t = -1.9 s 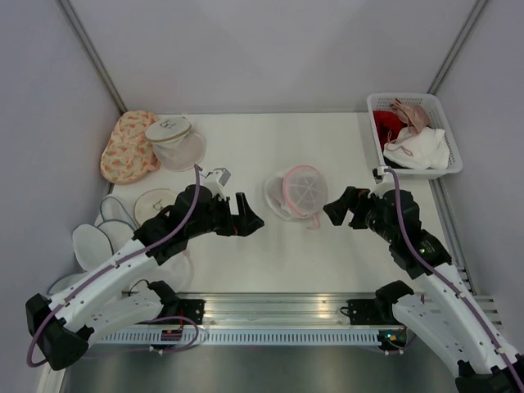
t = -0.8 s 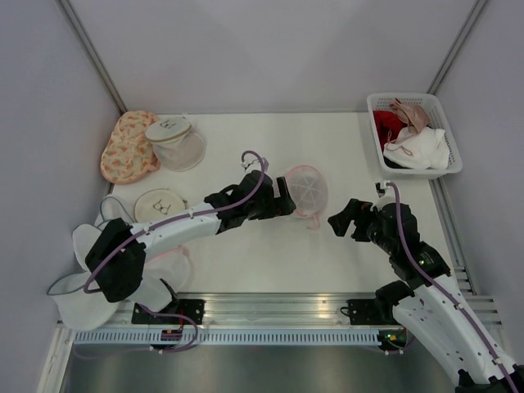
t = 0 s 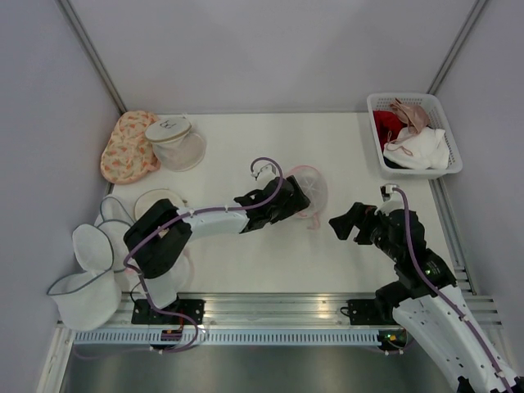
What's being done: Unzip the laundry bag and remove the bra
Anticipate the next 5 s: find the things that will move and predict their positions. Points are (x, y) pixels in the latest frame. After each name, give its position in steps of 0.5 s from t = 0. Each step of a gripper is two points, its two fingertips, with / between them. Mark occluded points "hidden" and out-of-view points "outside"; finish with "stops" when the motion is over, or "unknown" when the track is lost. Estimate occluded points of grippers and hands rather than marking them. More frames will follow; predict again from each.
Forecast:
white mesh laundry bag with pink zipper: (296, 193) (295, 191) (281, 204) (279, 217) (288, 221) (291, 224) (291, 225) (292, 226) (294, 228) (300, 222) (302, 223)
robot's left gripper: (287, 212)/(309, 201) (301, 205)/(301, 205) (288, 211)/(288, 211) (279, 228)/(279, 228) (289, 227)/(289, 227) (289, 226)/(289, 226) (288, 225)/(288, 225) (288, 227)/(288, 227) (285, 228)/(285, 228) (292, 223)/(292, 223) (278, 195)/(293, 187)
robot's right gripper: (331, 220)/(354, 222) (332, 222)/(354, 223) (329, 223)/(351, 224) (309, 240)/(322, 237) (303, 242)/(316, 239) (296, 242)/(307, 239) (299, 240)/(302, 240) (304, 243)/(304, 243) (321, 242)/(321, 242) (330, 230)/(330, 230) (333, 230)/(333, 230)

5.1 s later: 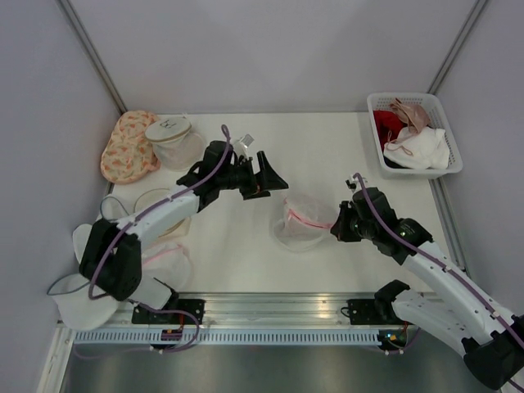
white mesh laundry bag with pink zipper: (302, 223) (285, 236) (282, 251) (280, 254) (271, 241) (273, 228) (283, 211) (286, 213) (280, 217) (280, 222) (282, 221)
red bra: hidden hidden hidden hidden hidden hidden (284, 210) hidden hidden hidden (282, 229)
robot's left gripper: (271, 194)/(287, 187) (262, 248)/(281, 240) (264, 243)/(279, 232) (275, 242)/(275, 242) (258, 219)/(258, 219) (261, 218)/(261, 218) (280, 187)/(287, 184) (258, 204)/(276, 196) (269, 234)/(275, 231) (273, 230)/(273, 230) (278, 221)/(278, 221)
robot's right gripper: (332, 230)/(332, 230) (286, 251)/(286, 251) (277, 260)/(277, 260) (279, 260)/(279, 260) (287, 258)/(287, 258) (301, 243)/(301, 243) (308, 232)/(308, 232) (287, 234)/(287, 234) (273, 242)/(273, 242) (291, 248)/(291, 248) (314, 226)/(314, 226)

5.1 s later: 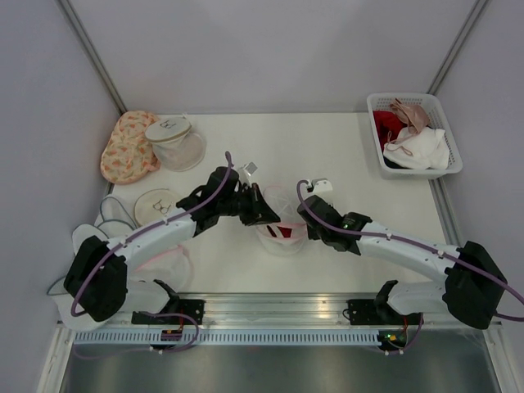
white mesh laundry bag with pink zipper: (282, 221) (297, 212) (300, 214) (300, 215) (299, 217) (299, 217) (300, 216) (301, 217) (302, 218) (300, 218) (297, 218)
red bra: (282, 229) (300, 209) (300, 213) (300, 214) hidden hidden (302, 218) (301, 218) (300, 219) stops
white bra: (279, 233) (293, 211) hidden hidden hidden hidden hidden hidden hidden hidden hidden
robot's left gripper: (279, 219)/(279, 219) (291, 176)/(306, 169) (275, 222)/(291, 215) (287, 227)/(300, 221) (294, 222)/(294, 222) (284, 220)/(284, 220) (272, 218)/(291, 210) (281, 190)/(298, 188) (286, 205)/(286, 205) (280, 213)/(280, 213) (280, 217)/(280, 217)
robot's right gripper: (314, 225)/(314, 225) (319, 216)/(319, 216) (303, 229)/(303, 229) (298, 234)/(298, 234) (299, 237)/(299, 237) (319, 244)/(319, 244) (327, 245)/(327, 245) (328, 246)/(328, 246) (329, 246)/(336, 245) (307, 222)/(307, 222) (286, 220)/(286, 220)

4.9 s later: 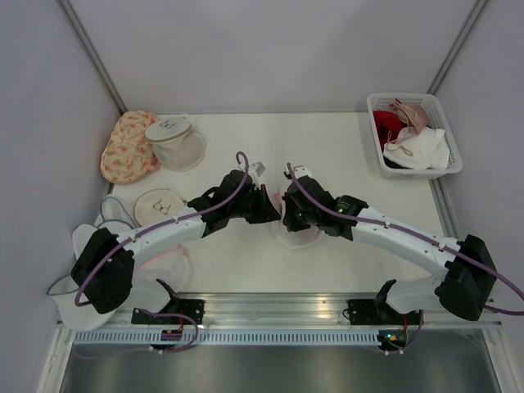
white mesh laundry bag with pink zipper: (297, 218) (297, 219) (298, 219) (298, 220) (298, 221) (284, 217) (277, 216) (284, 223) (291, 225) stops
red bra: (297, 217) (296, 215) (294, 212) (294, 214) (294, 218) (287, 208) (285, 177) (303, 148) (316, 147) (334, 124) (310, 172)
white bra: hidden (291, 220) (290, 220) (291, 222) (290, 222) (278, 214) (270, 190) (287, 166) (299, 164) (313, 146) (300, 184)
robot's left gripper: (280, 217)/(280, 217) (278, 222)/(278, 222) (275, 229)/(275, 229) (279, 228)/(279, 228) (280, 229)/(280, 229) (278, 233)/(278, 233) (275, 234)/(275, 234) (272, 236)/(272, 236) stops
robot's right gripper: (285, 221)/(285, 221) (313, 180)/(313, 180) (322, 170)/(322, 170) (282, 212)/(286, 211) (287, 219)/(294, 216) (283, 211)/(283, 211) (275, 173)/(275, 173) (302, 116)/(302, 116) (314, 133)/(314, 133) (332, 100)/(332, 100) (308, 144)/(308, 144)

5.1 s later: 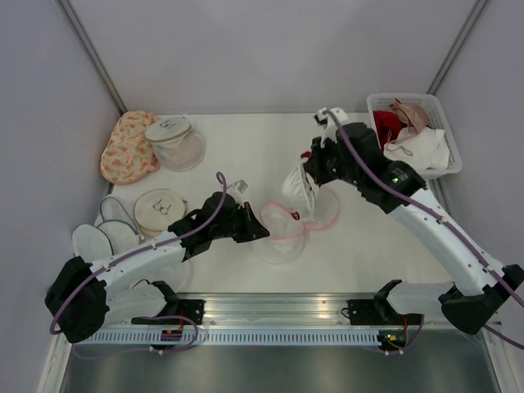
red bra: (307, 178) (295, 216) (295, 219) (296, 219) (299, 217) (306, 188) (339, 114) (409, 100) (405, 126) (408, 136) (413, 135)
white bra: (299, 188) (282, 226) (278, 227) (278, 226) (276, 226) (278, 223) stops
robot's left gripper: (269, 233)/(269, 233) (269, 231)/(269, 231) (268, 233)/(268, 233) (267, 232)/(267, 232) (267, 232)/(267, 232) (266, 232)/(266, 232) (266, 232)/(266, 232) (265, 233)/(265, 233) (264, 234)/(264, 234) (262, 237)/(262, 237) (259, 242)/(259, 242)
robot's right gripper: (306, 165)/(306, 165) (291, 221)/(291, 221) (276, 230)/(294, 220) (299, 210)/(324, 204) (312, 225)/(313, 224) (321, 175)/(321, 175) (359, 101)/(359, 101) (451, 71)/(451, 71) (425, 128)/(425, 128) (425, 102)/(446, 119) (299, 194)/(322, 190)

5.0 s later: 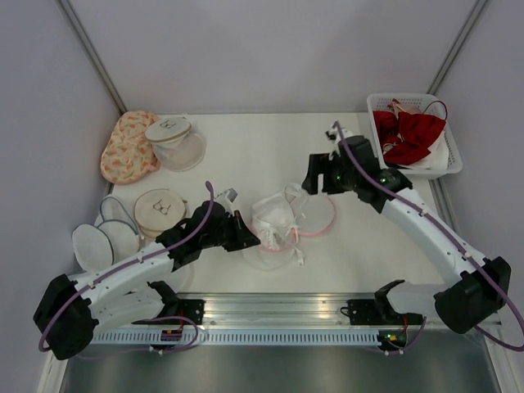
white bra: (277, 219) (272, 225) (269, 227) (269, 228) (272, 223) (279, 213) (298, 209) (298, 209) (298, 206) (297, 201) (292, 179)
robot's left gripper: (259, 241)/(259, 241) (253, 247)/(253, 247) (251, 249)/(251, 249) (250, 248)/(250, 248) (249, 246)/(249, 246) (248, 246)/(248, 246) (247, 247)/(247, 247) stops
robot's right gripper: (305, 184)/(328, 181) (279, 226)/(300, 219) (262, 233)/(281, 225) (249, 245)/(262, 236) (260, 236)/(260, 236) (299, 195)/(299, 195) (310, 191)/(332, 188) (279, 199)/(302, 191) (277, 207)/(298, 197) (290, 207)/(293, 205) (298, 178)/(298, 178)

